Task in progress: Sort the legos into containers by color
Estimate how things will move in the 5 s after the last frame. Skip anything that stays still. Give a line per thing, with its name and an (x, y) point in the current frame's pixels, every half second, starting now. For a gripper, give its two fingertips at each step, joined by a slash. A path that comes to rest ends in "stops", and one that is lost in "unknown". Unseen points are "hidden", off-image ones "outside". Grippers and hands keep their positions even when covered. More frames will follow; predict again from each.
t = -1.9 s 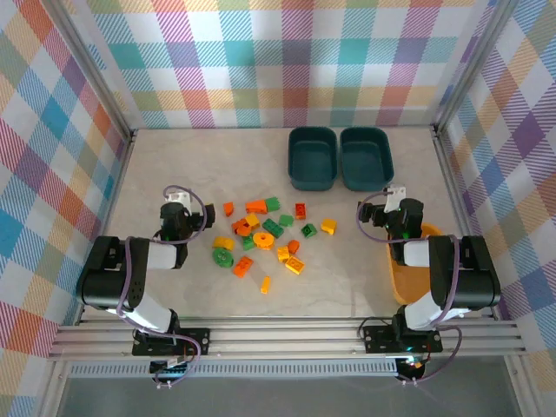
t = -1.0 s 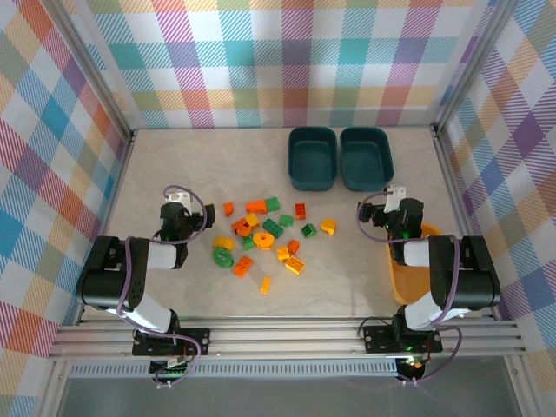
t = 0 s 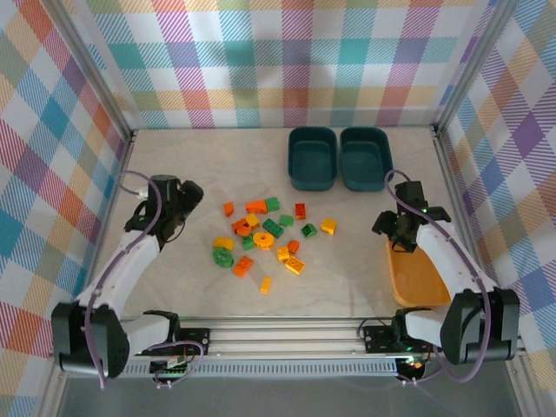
yellow plastic bin: (419, 265) (395, 264) (377, 242) (377, 243) (377, 244) (366, 232) (311, 166) (248, 140) (250, 156) (249, 159) (244, 161)
dark teal bin: (313, 158) (313, 158) (313, 158) (313, 158) (313, 158) (313, 158) (313, 158) (313, 158) (307, 158) (301, 157) (295, 159)
dark teal bin: (366, 159) (366, 159) (366, 159) (366, 159) (366, 159) (366, 159) (366, 159) (366, 159) (358, 158) (351, 158) (346, 158)
robot's left gripper: (178, 210)/(195, 191) (229, 217)/(249, 206) (306, 229)/(327, 231) (342, 241)/(360, 246) (343, 245)/(347, 247) (345, 233)/(345, 233) (277, 165)/(277, 165) (225, 150)/(225, 150) (227, 164)/(227, 164) (227, 168)/(227, 168) (222, 173)/(222, 173)
robot's right gripper: (381, 229)/(401, 240) (371, 229)/(374, 231) (360, 190)/(374, 202) (405, 192)/(419, 207) (401, 195)/(415, 209) (399, 190)/(411, 204) (394, 159)/(405, 173) (390, 148)/(406, 159) (373, 164)/(381, 167) (365, 170)/(371, 172) (361, 169)/(365, 170)

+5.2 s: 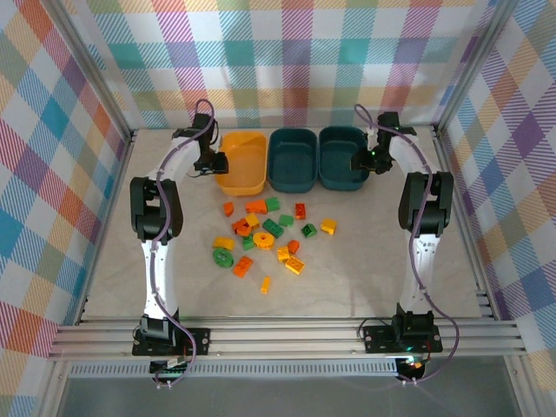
yellow curved brick: (328, 226) (328, 226) (328, 226) (329, 226) hidden (335, 155) (335, 155) (335, 154) (335, 154) (335, 154) hidden
robot's left gripper: (214, 172)/(223, 172) (196, 161)/(222, 154) (181, 249)/(202, 227) (188, 241)/(208, 220) (201, 237)/(221, 217) (236, 234)/(258, 221) (225, 229)/(249, 215) (218, 234)/(239, 215) (215, 238)/(236, 219) (213, 246)/(234, 225) (207, 260)/(226, 236)
robot's right gripper: (354, 168)/(366, 170) (358, 157)/(380, 163) (318, 219)/(341, 224) (321, 224)/(337, 228) (325, 193)/(337, 195) (332, 152)/(349, 157) (306, 172)/(327, 172) (293, 218)/(311, 215) (296, 212)/(304, 211) (293, 174)/(301, 173) (295, 159)/(307, 159)

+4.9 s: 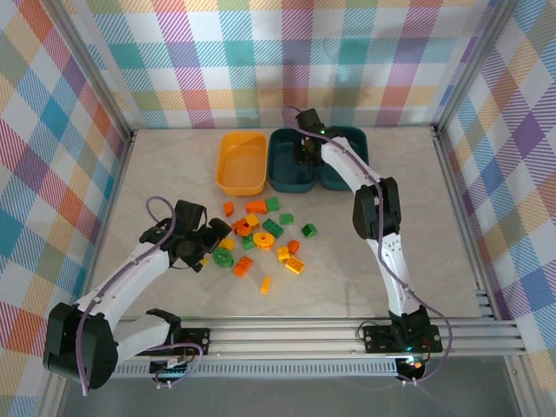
green round lego piece: (223, 257) (223, 257) (223, 257) (223, 254) (223, 252) (233, 220) (245, 181) (253, 157) stops
robot's left gripper: (207, 258)/(226, 234) (212, 265)/(229, 244) (218, 265)/(231, 249) (222, 263)/(230, 253) (219, 260)/(228, 251) (231, 189)/(239, 181) (246, 166)/(258, 157) (228, 180)/(248, 166) (212, 244)/(233, 230) (214, 232)/(233, 218) (208, 237)/(227, 222)
robot's right gripper: (297, 158)/(307, 159) (292, 153)/(309, 154) (301, 177)/(318, 178) (308, 173)/(326, 175) (313, 174)/(331, 176) (316, 179)/(334, 181) (320, 192)/(339, 194) (305, 214)/(325, 215) (303, 231)/(317, 231) (304, 230)/(313, 230) (270, 181)/(278, 181)

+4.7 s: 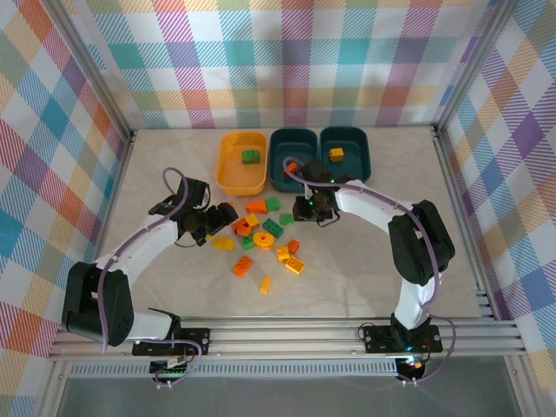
yellow rectangular brick: (295, 265) (295, 265) (295, 265) (295, 265) (295, 265) (295, 265) hidden (344, 161) (344, 165) (343, 169) (343, 169)
robot's left gripper: (213, 233)/(233, 219) (206, 244)/(226, 229) (205, 250)/(226, 234) (210, 247)/(229, 230) (225, 225)/(241, 207) (225, 225)/(241, 207) (233, 222)/(253, 208) (240, 238)/(263, 226) (229, 233)/(252, 220) (196, 255)/(215, 233) (200, 253)/(218, 230)
robot's right gripper: (298, 217)/(306, 217) (261, 174)/(269, 174) (250, 165)/(265, 164) (275, 206)/(291, 201) (281, 265)/(298, 254) (291, 268)/(300, 262) (311, 229)/(319, 225) (341, 159)/(349, 161) (336, 160)/(353, 163) (276, 229)/(292, 226) (273, 252)/(289, 246)

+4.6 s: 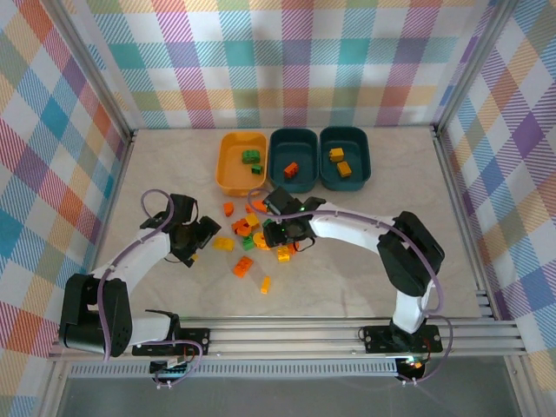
yellow square brick: (283, 254) hidden hidden hidden (348, 162) (354, 162) stops
robot's left gripper: (197, 255)/(215, 233) (201, 253)/(218, 230) (202, 252)/(219, 230) (209, 254)/(224, 231) (213, 256)/(223, 229) (214, 260)/(224, 233) (218, 260)/(226, 236) (220, 258)/(225, 244) (220, 247)/(225, 236) (225, 224)/(232, 209) (223, 250)/(233, 233)
robot's right gripper: (272, 238)/(288, 234) (273, 252)/(288, 247) (277, 253)/(285, 250) (305, 180)/(314, 179) (346, 155)/(355, 158) (344, 155)/(359, 159) (330, 187)/(346, 191) (313, 206)/(328, 208) (314, 204)/(329, 206) (332, 192)/(347, 195) (334, 193)/(349, 197)

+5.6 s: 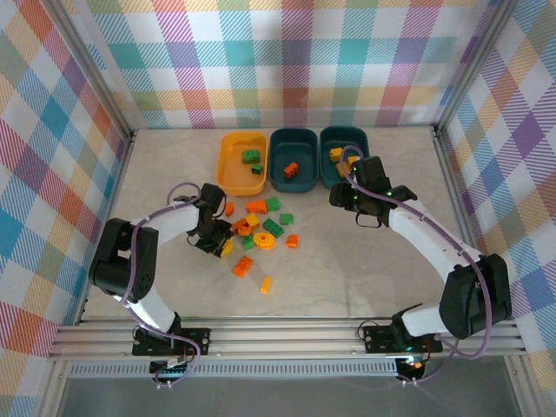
long yellow brick: (224, 245) (223, 234) (256, 201) (322, 165) (343, 166) (350, 175) (351, 175) (351, 175) (351, 175) hidden hidden
robot's left gripper: (224, 252)/(229, 244) (223, 237)/(228, 230) (248, 210)/(254, 204) (324, 164)/(331, 160) (337, 165)/(344, 160) (330, 162)/(347, 154) (229, 180)/(247, 165) (212, 242)/(229, 224) (217, 243)/(234, 225) (221, 239)/(238, 222) (219, 245)/(237, 228)
robot's right gripper: (335, 195)/(350, 199) (337, 194)/(353, 198) (348, 192)/(362, 197) (376, 199)/(387, 209) (377, 197)/(388, 207) (372, 197)/(383, 207) (291, 223)/(310, 224) (285, 242)/(302, 241) (292, 239)/(300, 238) (291, 164)/(299, 165) (291, 162)/(304, 162)

